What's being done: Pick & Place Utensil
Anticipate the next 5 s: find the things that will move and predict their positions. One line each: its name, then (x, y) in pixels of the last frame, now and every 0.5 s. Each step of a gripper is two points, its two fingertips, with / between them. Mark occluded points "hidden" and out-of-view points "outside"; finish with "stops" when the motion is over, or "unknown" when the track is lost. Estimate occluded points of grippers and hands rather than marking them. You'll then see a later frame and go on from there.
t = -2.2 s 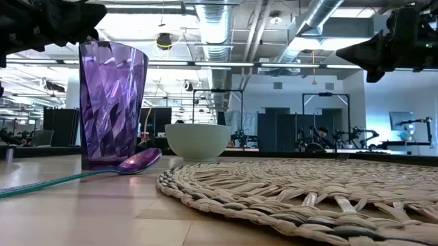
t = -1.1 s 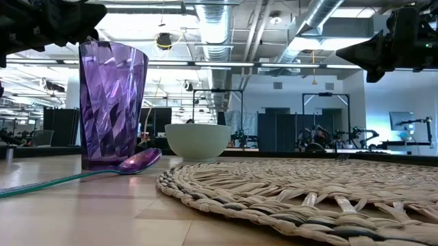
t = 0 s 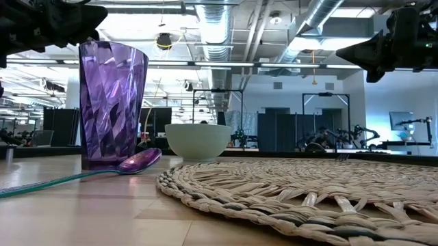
robot's left gripper: (107, 11)/(107, 11) (107, 12)/(107, 11) (107, 12)/(107, 11) (107, 12)/(107, 11) (107, 12)/(107, 11) (107, 11)/(107, 11) outside outside (186, 4)/outside (215, 75)/(219, 69) (222, 85)/(226, 78)
robot's right gripper: (337, 52)/(337, 52) (337, 52)/(337, 52) (337, 52)/(337, 52) (337, 52)/(337, 52) (337, 52)/(337, 52) (337, 52)/(337, 52) (337, 51)/(337, 51) (343, 30)/(343, 30) (333, 17)/(331, 27) (305, 30)/(305, 44) (295, 36)/(296, 47)

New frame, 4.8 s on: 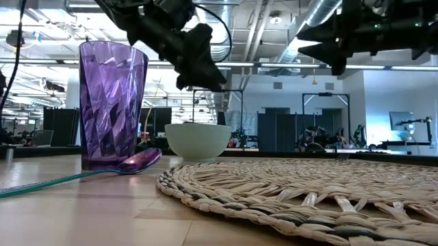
pale green bowl: (198, 141) (198, 141) (198, 141) (208, 140) (219, 125) (231, 100) (230, 102) (238, 102) (279, 95) (320, 89) (378, 93)
robot's left gripper: (221, 89)/(225, 82) (220, 107)/(223, 102) (216, 132)/(219, 130) (218, 128)/(218, 128) (228, 80)/(228, 80) (224, 72)/(224, 71) (224, 72)/(223, 71) (224, 72)/(223, 71) stops
robot's right gripper: (297, 37)/(298, 48) (295, 37)/(296, 48) (295, 38)/(296, 48) (295, 40)/(296, 50) (297, 28)/(295, 39) (281, 1)/(272, 12) (245, 60)/(240, 66) (249, 84)/(244, 87) (259, 92)/(258, 92) (316, 81)/(316, 81) outside/(437, 14)

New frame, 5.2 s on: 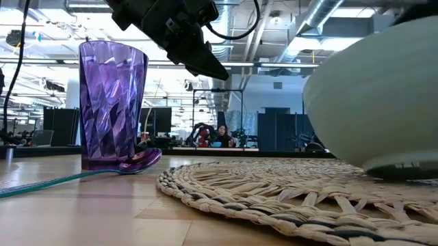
pale green bowl: (405, 97) (405, 118) stops
robot's left gripper: (226, 74)/(224, 70) (226, 74)/(224, 71) (227, 77)/(225, 74) (234, 59)/(232, 55) (239, 44)/(236, 38) (239, 44)/(237, 38) (239, 44)/(237, 38) (240, 47)/(238, 41) (240, 51)/(238, 45) stops
robot's right gripper: outside outside outside outside (286, 57)/(291, 60) (308, 111)/(317, 112) (322, 126)/(325, 124) (334, 144)/(332, 141) (334, 159)/(330, 155) (329, 163)/(323, 159) (330, 152)/(329, 151)

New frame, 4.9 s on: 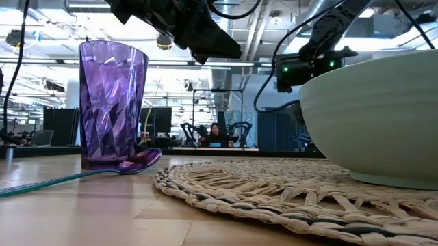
pale green bowl: (405, 118) (405, 118) (405, 118) (405, 118) (405, 118) (408, 118) (412, 119) (416, 120) stops
dark metal fork: hidden hidden hidden hidden (319, 37) (315, 49) (308, 70) (302, 87) stops
robot's left gripper: (239, 51)/(238, 46) (239, 51)/(237, 46) (238, 52)/(237, 47) (238, 52)/(237, 47) (238, 52)/(237, 47) (238, 51)/(237, 46) (239, 50)/(238, 45) (239, 50)/(238, 45) (243, 45)/(241, 39) (252, 27)/(251, 21) outside
robot's right gripper: (328, 153)/(328, 153) (334, 163)/(327, 158) (333, 167)/(331, 166) (331, 142)/(331, 142) (318, 67)/(318, 67) (331, 28)/(331, 28) (326, 94)/(326, 94) (325, 95)/(322, 99) (314, 26)/(311, 33) (312, 14)/(310, 17) (321, 56)/(320, 58)

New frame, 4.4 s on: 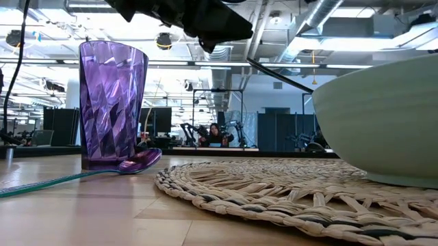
purple faceted cup: (112, 105) (112, 105) (112, 105) (112, 105) (135, 112) (144, 115) stops
robot's left gripper: (251, 30)/(250, 24) (259, 3)/outside outside outside (123, 63)/(126, 55) (112, 119)/(117, 114) (176, 59)/(181, 51) (138, 101)/(143, 95) (105, 157)/(109, 154) (103, 138)/(107, 134) (99, 154)/(103, 152)
robot's right gripper: outside/(307, 1) (323, 61)/(322, 63) (307, 12)/(306, 13) outside outside outside (265, 3)/(264, 2) (264, 21)/(263, 20) (265, 28)/(264, 27) (268, 32)/(266, 31) (269, 29)/(267, 28)

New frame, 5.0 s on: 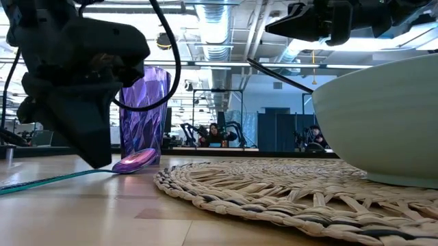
iridescent spoon: (76, 174) (129, 134) (183, 95) (208, 31) (231, 6) (238, 13) (232, 17) (229, 26) (234, 34) (242, 38) (245, 36)
robot's left gripper: (99, 154)/(103, 152) (98, 167)/(101, 165) (211, 81)/(212, 80) (230, 3)/(230, 2) outside outside outside (228, 12)/(230, 11) (234, 37)/(235, 36) (242, 31)/(243, 30) (245, 28)/(246, 27)
robot's right gripper: (269, 29)/(267, 28) (269, 30)/(267, 29) (269, 29)/(267, 29) (269, 32)/(267, 31) (262, 14)/(259, 16) (240, 24)/(239, 26) (239, 26)/(239, 28) (249, 37)/(250, 34) (248, 32)/(250, 33) (247, 40)/(249, 42) (245, 40)/(246, 43)

